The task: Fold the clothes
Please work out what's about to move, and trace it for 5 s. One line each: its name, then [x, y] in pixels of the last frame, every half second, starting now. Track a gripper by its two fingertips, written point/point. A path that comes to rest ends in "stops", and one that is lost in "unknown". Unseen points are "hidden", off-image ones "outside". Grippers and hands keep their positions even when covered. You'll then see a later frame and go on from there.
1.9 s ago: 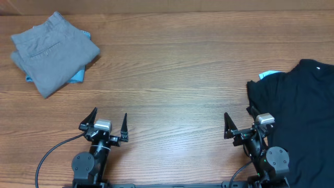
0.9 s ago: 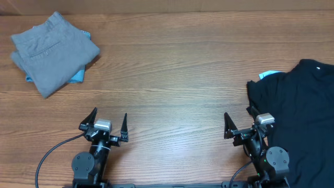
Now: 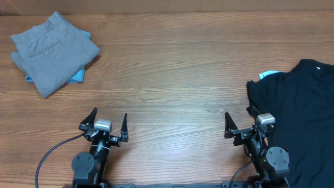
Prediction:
robot's left gripper: [96, 109]/[124, 113] [96, 109]/[124, 113] [96, 109]/[124, 113] [96, 109]/[124, 113] [96, 109]/[124, 113] [96, 109]/[124, 113] [97, 109]/[125, 113] [100, 97]/[127, 99] [107, 91]/[133, 92] [119, 89]/[142, 92] [124, 91]/[146, 94]
robot's right gripper: [226, 114]/[252, 109] [226, 114]/[252, 109] [226, 114]/[252, 109] [226, 114]/[252, 109] [226, 114]/[252, 109] [226, 114]/[251, 109] [224, 116]/[247, 109] [223, 111]/[247, 109] [209, 97]/[231, 99] [209, 97]/[230, 102] [209, 98]/[230, 102]

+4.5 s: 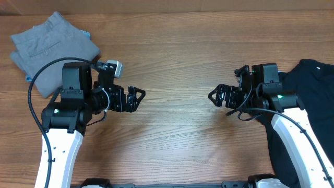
robot's left gripper: [119, 89]/[142, 92] [124, 91]/[146, 94] [129, 94]/[153, 99] [135, 96]/[159, 101] [136, 94]/[159, 100] [134, 94]/[157, 100] [130, 92]/[154, 98] [129, 92]/[153, 97] stops
robot's right gripper: [209, 97]/[230, 102] [209, 98]/[230, 102] [218, 93]/[240, 102] [245, 90]/[263, 105] [247, 86]/[262, 97] [249, 74]/[267, 85] [246, 77]/[260, 87] [245, 86]/[254, 91] [247, 82]/[261, 90] [252, 90]/[254, 91] [267, 80]/[267, 80]

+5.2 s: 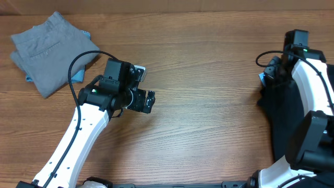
black t-shirt: [304, 121] [305, 116] [281, 102] [248, 105] [238, 106] [237, 106] [231, 106] [213, 106] [177, 106] stops
robot's left gripper: [128, 94]/[152, 99] [128, 94]/[152, 99] [122, 93]/[148, 97] [88, 65]/[119, 65] [124, 70]/[150, 76] [148, 80]/[165, 86] [156, 85]/[164, 88] [134, 91]/[134, 91] [84, 83]/[93, 80] [137, 57]/[142, 58] [139, 68]/[142, 69]
robot's right gripper: [275, 79]/[276, 79] [270, 67]/[270, 67] [245, 34]/[245, 34] [153, 66]/[177, 62] [212, 28]/[241, 32] [222, 36]/[251, 41] [222, 39]/[251, 43] [225, 44]/[254, 49] [231, 47]/[260, 53] stops

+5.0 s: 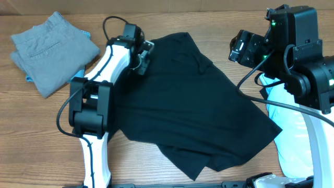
black t-shirt: [176, 106] [165, 103] [159, 102] [159, 102] [158, 102] [158, 102] [158, 102] [159, 102] [159, 102] [162, 100] [167, 93]
robot's left gripper: [139, 68]/[142, 69] [105, 72]/[108, 72] [96, 44]/[108, 45] [98, 48]/[111, 48] [102, 49]/[118, 49] [103, 53]/[119, 53] [103, 53]/[119, 53] [103, 53]/[120, 54] [103, 54]/[120, 54] [103, 54]/[120, 54] [106, 53]/[124, 54]
robot's right gripper: [232, 46]/[260, 54] [231, 50]/[258, 60] [236, 83]/[256, 95] [246, 113]/[256, 126] [246, 85]/[249, 90] [246, 80]/[254, 90] [254, 102]/[257, 105] [243, 85]/[255, 94] [227, 89]/[236, 92] [235, 75]/[235, 75] [241, 39]/[254, 50]

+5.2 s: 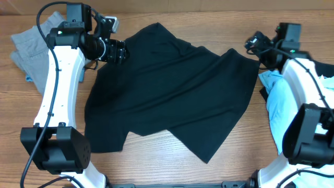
black t-shirt: [169, 90] [169, 90] [170, 91] [170, 92] [180, 94] [186, 96] [185, 96] [175, 96] [163, 96] stops
robot's left gripper: [110, 53]/[128, 55] [102, 54]/[122, 56] [97, 56]/[121, 58] [97, 54]/[121, 57] [96, 54]/[122, 57] [103, 70]/[123, 71] [118, 94]/[120, 94] [99, 96]/[99, 96] [97, 94]/[98, 93] [97, 90]/[98, 90] [98, 89]/[101, 89]
robot's right gripper: [248, 44]/[265, 59] [239, 68]/[259, 83] [221, 121]/[237, 134] [218, 137]/[218, 137] [259, 126]/[261, 128] [254, 117]/[265, 130] [247, 108]/[257, 120] [244, 121]/[255, 135] [225, 145]/[236, 157] [222, 158]/[231, 168] [238, 158]/[238, 158]

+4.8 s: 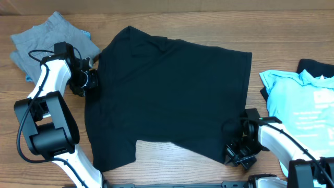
robot's left gripper: [98, 90]/[100, 89] [97, 90]/[102, 88] [95, 90]/[103, 87] [75, 90]/[92, 84] [78, 118]/[95, 110] [84, 121]/[97, 115] [87, 125]/[98, 119] [91, 134]/[103, 128] [93, 140]/[105, 134] [99, 134]/[99, 134] [98, 132]/[99, 131]
robot's right gripper: [227, 165]/[227, 165] [246, 145]/[247, 147] [243, 139]/[246, 142] [235, 134]/[238, 137] [232, 129]/[235, 132] [242, 132]/[246, 137] [243, 136]/[247, 142] [242, 137]/[247, 144] [242, 136]/[247, 144] [244, 136]/[250, 145] [239, 148]/[244, 157]

